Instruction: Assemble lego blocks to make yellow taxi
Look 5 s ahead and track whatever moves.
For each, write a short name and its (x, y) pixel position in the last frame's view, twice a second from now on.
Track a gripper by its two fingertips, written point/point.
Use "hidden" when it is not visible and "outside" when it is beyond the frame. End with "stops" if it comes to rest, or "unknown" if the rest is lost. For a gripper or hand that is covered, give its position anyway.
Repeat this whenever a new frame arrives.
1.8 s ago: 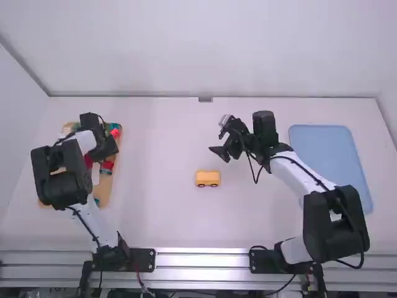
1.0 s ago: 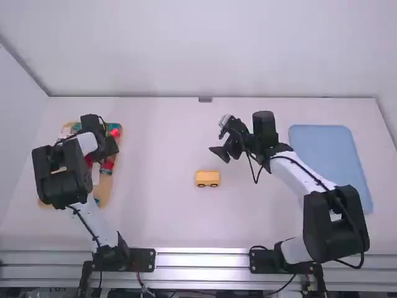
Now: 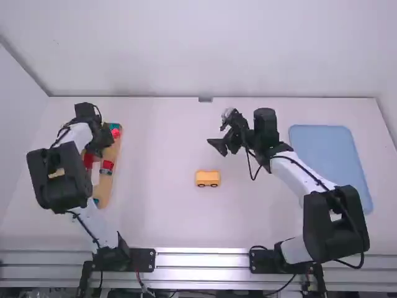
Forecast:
yellow roof block: hidden hidden hidden hidden hidden hidden hidden (198, 147) (195, 152) (194, 152) (189, 159)
robot's left gripper: (104, 145)/(108, 143) (148, 121)/(153, 123) (185, 139)/(188, 144) (195, 141)/(198, 146) (198, 141)/(201, 146) (199, 143)/(201, 147) (191, 142)/(205, 163) (179, 134)/(188, 153) (192, 147)/(196, 166) (193, 152)/(194, 160) (187, 158)/(189, 165)
robot's right gripper: (208, 141)/(223, 122) (210, 130)/(225, 118) (216, 138)/(223, 131) (203, 145)/(207, 140) (200, 146)/(204, 142) (200, 145)/(202, 143) (201, 143)/(203, 141) (204, 146)/(205, 142) (196, 153)/(195, 147) (196, 154)/(195, 148) (196, 152)/(197, 130)

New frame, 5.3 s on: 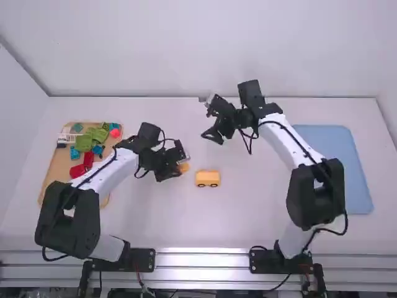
yellow roof block: (182, 168) (182, 174) (179, 178) (177, 178) (177, 178) (177, 176) (177, 174) (182, 170) (192, 170) (198, 173) (198, 173)
robot's left gripper: (178, 167)/(180, 173) (175, 173)/(176, 180) (173, 171)/(174, 184) (175, 158)/(177, 181) (166, 159)/(172, 181) (171, 167)/(176, 188) (175, 173)/(176, 178) (177, 168)/(178, 174) (191, 168)/(192, 175) (195, 171)/(196, 178) (195, 170)/(196, 177)
robot's right gripper: (202, 136)/(211, 116) (212, 141)/(232, 124) (224, 143)/(247, 131) (225, 141)/(248, 129) (226, 141)/(249, 128) (222, 144)/(244, 130) (222, 144)/(243, 130) (226, 150)/(247, 135) (221, 179)/(230, 158) (210, 186)/(213, 164) (207, 183)/(208, 171)

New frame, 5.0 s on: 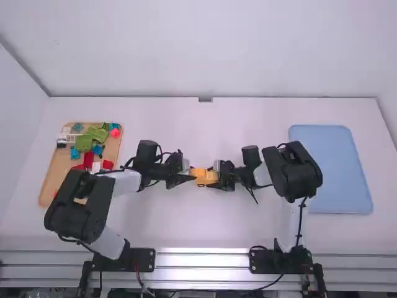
yellow roof block: (198, 173) (206, 177) (206, 175) (206, 177) (206, 178) (207, 177) (208, 178) (206, 179) (201, 178) (205, 178) (206, 178)
robot's left gripper: (195, 170)/(196, 177) (204, 175)/(204, 182) (205, 173)/(205, 179) (203, 175)/(204, 182) (204, 174)/(204, 181) (207, 175)/(207, 182) (206, 175)/(207, 181) (203, 176)/(203, 182) (199, 176)/(199, 183) (203, 174)/(204, 181) (203, 176)/(204, 182)

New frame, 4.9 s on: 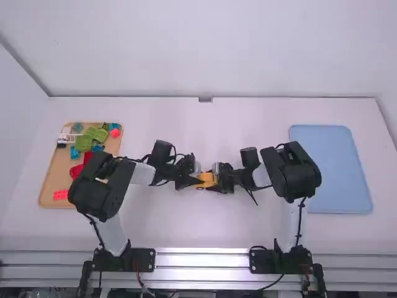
yellow wheeled car base: (207, 181) (208, 181) (208, 180) (206, 180) (225, 175) (273, 163) (321, 151) (329, 158) hidden hidden hidden
yellow roof block: (205, 178) (207, 178) (207, 177) (206, 177) (225, 171) (273, 159) (322, 147) (332, 154) hidden hidden hidden
robot's left gripper: (203, 176)/(203, 182) (205, 175)/(206, 182) (206, 174)/(207, 181) (204, 173)/(204, 183) (180, 147)/(186, 171) (159, 138)/(172, 158) (149, 134)/(165, 153) (146, 132)/(165, 146) (142, 140)/(164, 149) (137, 121)/(163, 129) (119, 116)/(144, 118)
robot's right gripper: (206, 187)/(206, 174) (207, 186)/(207, 173) (207, 185)/(208, 173) (206, 186)/(206, 173) (206, 183)/(207, 170) (241, 147)/(250, 137) (317, 148)/(334, 149) (318, 167)/(332, 172) (313, 164)/(336, 173) (300, 136)/(330, 140) (280, 128)/(306, 129)

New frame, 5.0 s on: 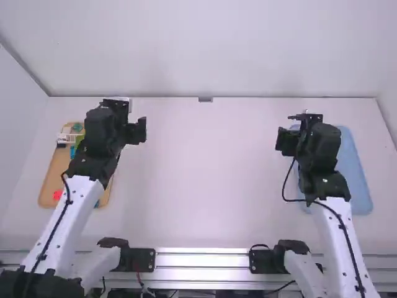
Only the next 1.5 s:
robot's left gripper: (119, 116)/(144, 118) (114, 128)/(131, 129) (123, 157)/(128, 157) (130, 172)/(130, 172)
robot's right gripper: (280, 128)/(306, 129) (284, 138)/(301, 138) (283, 164)/(288, 164) (283, 172)/(283, 172)

